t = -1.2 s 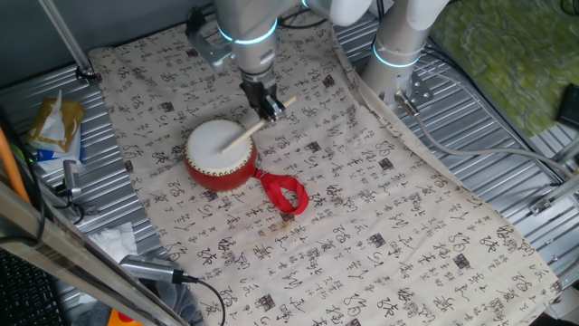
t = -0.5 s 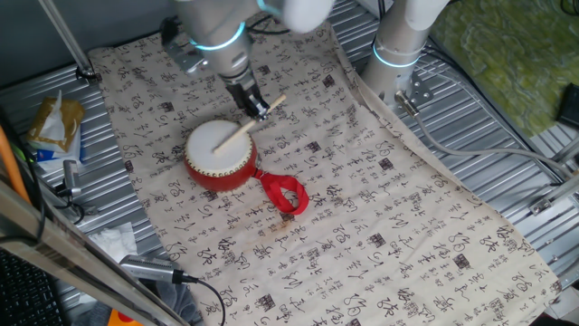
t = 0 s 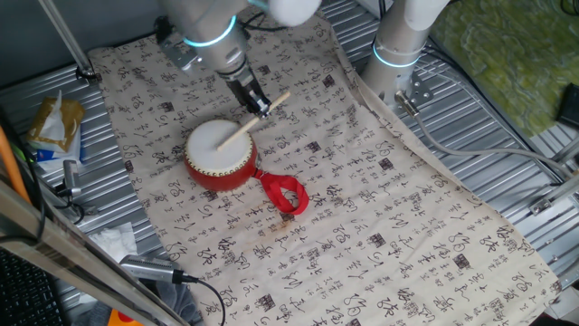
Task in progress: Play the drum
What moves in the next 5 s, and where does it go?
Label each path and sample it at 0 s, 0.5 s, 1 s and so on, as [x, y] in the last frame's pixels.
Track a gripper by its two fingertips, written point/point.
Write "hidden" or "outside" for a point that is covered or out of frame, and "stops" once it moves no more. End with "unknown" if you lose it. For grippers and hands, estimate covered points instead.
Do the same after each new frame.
wooden drumstick: [253, 120] [253, 122] [255, 141] [256, 159] [258, 177] [259, 179] [259, 180] [260, 183] [264, 204] [272, 232] [286, 247]
gripper: [262, 117]/[259, 115] [264, 120]/[261, 117] [268, 138]/[266, 135] [271, 165]/[269, 161] [269, 176]/[266, 172] [269, 177]/[266, 173] [269, 176]/[265, 172] [269, 176]/[265, 173] [274, 206]/[270, 203] [287, 240]/[285, 236] [303, 256]/[300, 251]

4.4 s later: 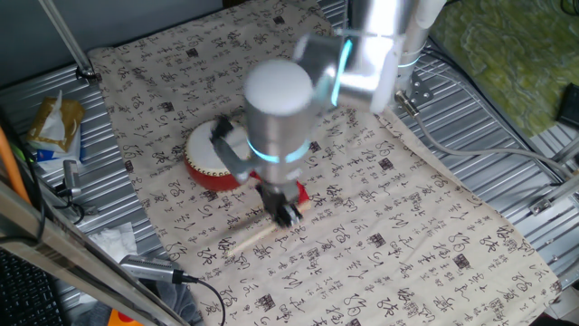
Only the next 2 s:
wooden drumstick: [269, 229] [283, 244] [294, 257] [296, 259] [297, 260]
gripper: [281, 225]/[278, 221] [298, 254]/[295, 250] [306, 255]/[304, 251] [309, 257]/[306, 253] [310, 260]/[307, 255]

